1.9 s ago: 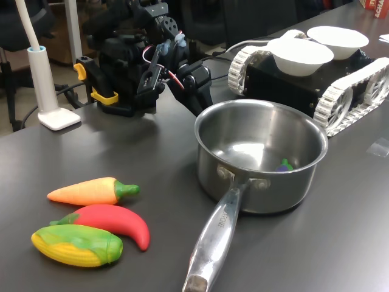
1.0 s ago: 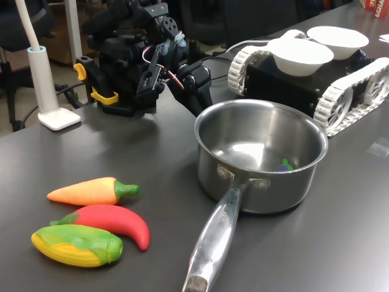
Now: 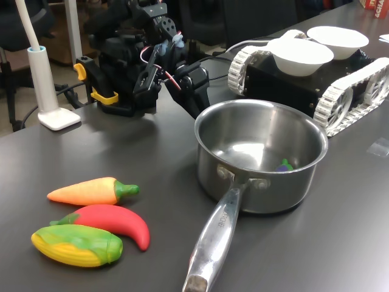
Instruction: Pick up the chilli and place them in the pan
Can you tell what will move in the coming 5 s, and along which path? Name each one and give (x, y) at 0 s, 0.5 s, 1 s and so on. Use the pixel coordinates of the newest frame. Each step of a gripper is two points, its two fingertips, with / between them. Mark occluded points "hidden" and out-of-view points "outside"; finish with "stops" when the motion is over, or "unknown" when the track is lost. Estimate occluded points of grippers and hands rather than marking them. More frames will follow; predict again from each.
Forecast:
black robot gripper: (208, 128)/(205, 127) (207, 123)/(204, 122) (205, 108)/(203, 108) (204, 91)/(202, 90) (203, 67)/(200, 66) (200, 33)/(197, 33) outside outside outside outside outside

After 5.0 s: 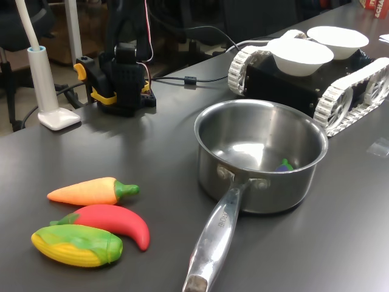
black robot gripper: outside (107, 59)/(110, 58) (109, 96)/(112, 94) (104, 126)/(115, 127) (104, 149)/(119, 148) (101, 168)/(117, 162) (93, 185)/(111, 177) (88, 199)/(106, 189) (86, 209)/(104, 197) (86, 215)/(105, 203) (88, 212)/(107, 198)

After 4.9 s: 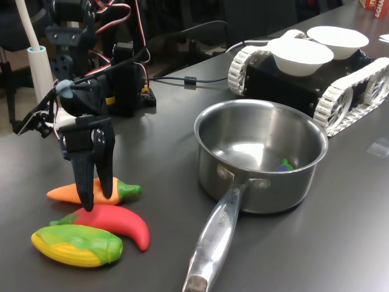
black robot gripper: (89, 211)/(108, 198) (84, 213)/(103, 199) (80, 216)/(99, 200) (74, 222)/(94, 204) (84, 222)/(100, 204) (90, 224)/(104, 205) (90, 227)/(104, 208) (92, 230)/(104, 211) (95, 232)/(104, 213) stops

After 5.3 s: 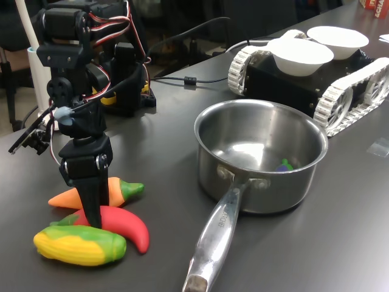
red toy chilli pepper: (106, 224) (104, 220) (104, 218) (114, 198) (98, 169) (94, 141) (114, 107) (142, 67) (180, 42) (216, 50) (246, 62)
black robot gripper: (98, 232)/(105, 214) (99, 224)/(105, 211) (100, 221)/(105, 210) (110, 200)/(113, 190) (95, 172)/(100, 163) (92, 144)/(97, 137) (113, 109)/(116, 104) (140, 66)/(140, 66) (176, 40)/(171, 42) (212, 49)/(202, 51) (241, 62)/(227, 63)

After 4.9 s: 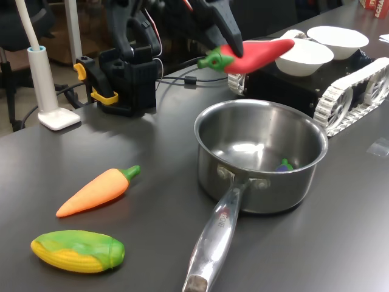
red toy chilli pepper: (245, 57) (250, 82) (256, 107) (256, 124) (251, 164) (253, 167) stops
black robot gripper: (240, 57)/(226, 58) (246, 82)/(233, 82) (251, 108)/(239, 106) (254, 121)/(238, 119) (264, 106)/(244, 121) (271, 74)/(248, 106) (268, 38)/(250, 75) (258, 0)/(244, 19) outside outside (215, 50)/(212, 50)

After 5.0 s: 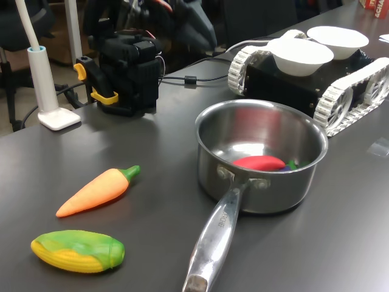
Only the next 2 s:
black robot gripper: (215, 50)/(212, 50) (207, 100)/(203, 99) (205, 125)/(202, 123) (204, 130)/(201, 128) (204, 131)/(201, 129)

